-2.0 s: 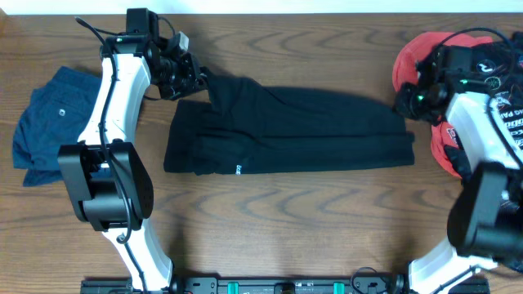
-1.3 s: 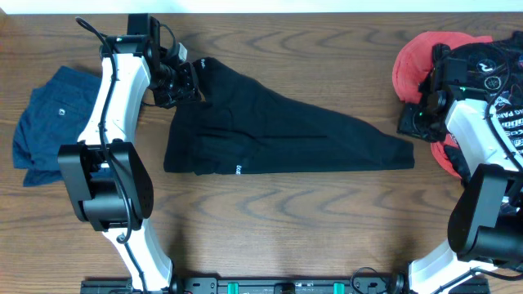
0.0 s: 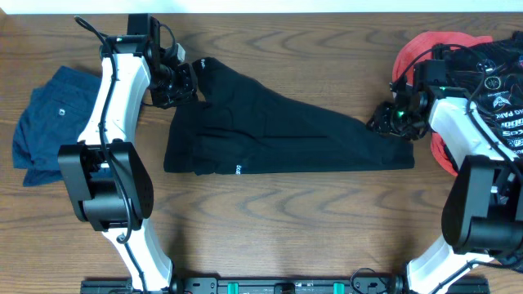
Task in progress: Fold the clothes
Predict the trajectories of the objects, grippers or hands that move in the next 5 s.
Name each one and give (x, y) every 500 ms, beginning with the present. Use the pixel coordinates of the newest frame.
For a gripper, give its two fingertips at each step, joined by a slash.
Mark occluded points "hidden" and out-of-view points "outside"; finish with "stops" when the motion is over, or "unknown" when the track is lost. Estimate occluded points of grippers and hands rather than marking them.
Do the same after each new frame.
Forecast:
black garment with small white logos: (264, 133) (269, 132) (274, 130) (284, 126) (284, 126) (285, 125) (285, 123) (291, 120) (299, 123) (297, 133) (293, 140)
robot's left gripper: (196, 98)/(197, 98) (196, 98)/(197, 98) (192, 69)/(197, 68) (192, 69)/(203, 65) (194, 69)/(206, 61) (200, 63)/(204, 60) (214, 40)/(215, 40) (214, 38)/(215, 38) (198, 62)/(198, 62) (206, 102)/(207, 102) (204, 112)/(204, 112)
robot's right gripper: (369, 126)/(383, 131) (372, 138)/(377, 140) (381, 110)/(381, 110) (391, 84)/(391, 84) (390, 86)/(391, 86) (390, 88)/(391, 88) (396, 87)/(398, 87) (412, 81)/(413, 81) (417, 87)/(417, 87) (421, 111)/(421, 111) (427, 135)/(427, 135)

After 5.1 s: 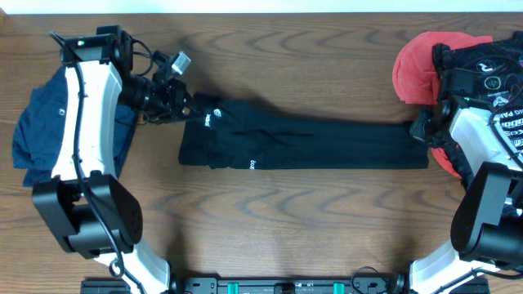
black garment with small white logos: (293, 141) (293, 143) (303, 140) (313, 138) (315, 137) (315, 138) (315, 138) (315, 138) (309, 137) (302, 136) (298, 139)
robot's left gripper: (202, 116)/(203, 116) (197, 125)/(198, 125) (192, 129)/(193, 129) (192, 126)/(193, 126) (192, 125)/(192, 125) (192, 124)/(192, 124) (192, 124)/(192, 124) (192, 124)/(192, 124) (191, 114)/(192, 114) (197, 106)/(197, 106) (198, 122)/(198, 121)
robot's right gripper: (428, 138)/(428, 138) (428, 148)/(428, 148) (428, 114)/(432, 116) (430, 98)/(437, 100) (394, 79)/(409, 82) (367, 75)/(386, 76) (364, 75)/(380, 75) (371, 78)/(371, 78) (394, 73)/(394, 73) (418, 92)/(418, 92) (425, 126)/(425, 126)

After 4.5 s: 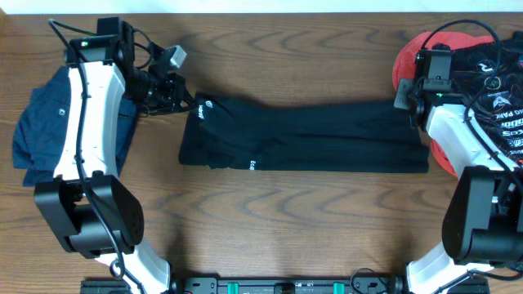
black garment with small white logos: (302, 136) (298, 139) (294, 142) stops
robot's left gripper: (197, 106)/(197, 106) (198, 122)/(198, 121) (197, 136)/(197, 136) (197, 121)/(197, 121) (219, 108)/(219, 108) (203, 125)/(204, 125) (201, 110)/(202, 110) (194, 122)/(198, 121) (187, 129)/(198, 128) (205, 110)/(215, 109) (216, 132)/(225, 132)
robot's right gripper: (418, 92)/(418, 92) (425, 126)/(425, 126) (427, 136)/(427, 136) (427, 130)/(427, 130) (426, 129)/(426, 129) (426, 130)/(427, 130) (426, 126)/(428, 126) (428, 125)/(429, 125) (429, 122)/(442, 126) (402, 131)/(411, 134) (411, 145)/(418, 148)

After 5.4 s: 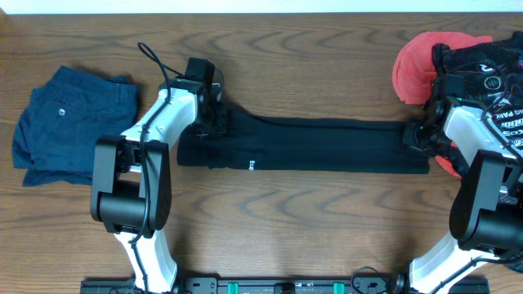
black garment with small white logos: (293, 144) (280, 145) (279, 145) (286, 145) (303, 145) (291, 145) (283, 145) stops
robot's left gripper: (210, 133)/(220, 133) (197, 140)/(206, 138) (196, 140)/(206, 139) (196, 140)/(205, 138) (188, 140)/(200, 138) stops
robot's right gripper: (412, 146)/(421, 150) (412, 149)/(434, 157) (396, 144)/(419, 154) (399, 148)/(401, 148) (429, 137)/(429, 137) (381, 123)/(382, 123) (336, 127)/(336, 126) (323, 127)/(329, 127) (305, 120)/(318, 119) (306, 125)/(322, 123) (306, 145)/(317, 143)

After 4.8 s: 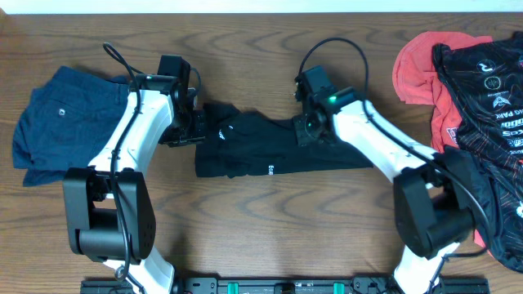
black garment with small white logos: (280, 144) (280, 144) (280, 144) (278, 144) (277, 145) (277, 145) (278, 145) (278, 145) (281, 145) (271, 148) (261, 147)
robot's left gripper: (188, 142)/(200, 141) (188, 142)/(200, 141) (188, 142)/(200, 141) (188, 142)/(200, 141) (188, 142)/(200, 141) (185, 143)/(203, 141) (185, 136)/(212, 132) (196, 140)/(223, 136) (223, 151)/(226, 150) (208, 147)/(208, 147) (197, 147)/(198, 146)
robot's right gripper: (299, 137)/(315, 134) (318, 145)/(318, 145) (318, 156)/(318, 156) (312, 156)/(312, 156) (311, 146)/(311, 146) (304, 150)/(310, 146) (339, 131)/(350, 130) (343, 148)/(354, 147) (343, 147)/(353, 146) (341, 146)/(352, 145) (347, 135)/(357, 135)

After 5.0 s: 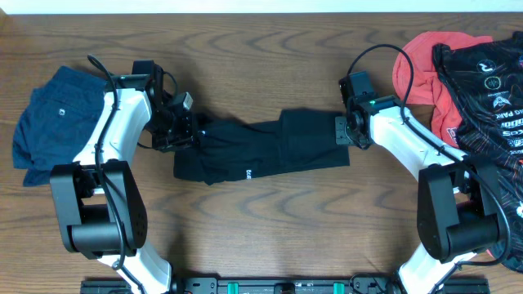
black garment with small white logos: (261, 147) (266, 147) (270, 147) (273, 146) stops
robot's left gripper: (197, 147)/(198, 146) (203, 133)/(204, 133) (259, 121)/(260, 121) (297, 133)/(303, 133) (270, 122)/(280, 121) (200, 104)/(211, 100) (202, 116)/(213, 112) stops
robot's right gripper: (347, 135)/(357, 135) (335, 140)/(343, 139) (318, 147)/(327, 145) (311, 151)/(321, 148) (338, 141)/(351, 139) (287, 125)/(300, 121) (289, 128)/(289, 128) (277, 108)/(283, 107) (269, 124)/(276, 122) (327, 126)/(336, 125) (276, 139)/(294, 129)

